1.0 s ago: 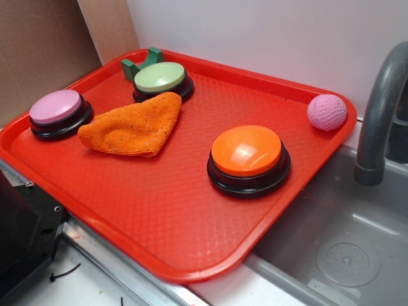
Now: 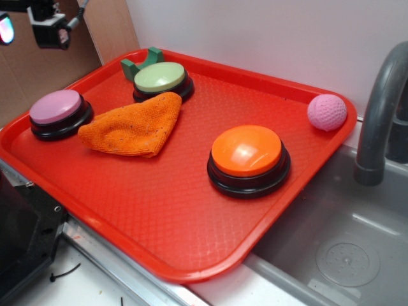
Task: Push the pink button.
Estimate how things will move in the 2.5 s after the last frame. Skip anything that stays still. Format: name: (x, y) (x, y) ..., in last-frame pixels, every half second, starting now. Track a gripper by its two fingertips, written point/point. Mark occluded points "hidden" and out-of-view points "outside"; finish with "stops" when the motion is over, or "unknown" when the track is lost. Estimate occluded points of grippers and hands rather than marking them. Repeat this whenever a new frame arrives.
robot's right gripper: (3, 44)/(50, 49) outside/(41, 73) (24, 92)/(68, 87) (41, 99)/(83, 95) (40, 102)/(82, 99) (25, 74)/(68, 72)

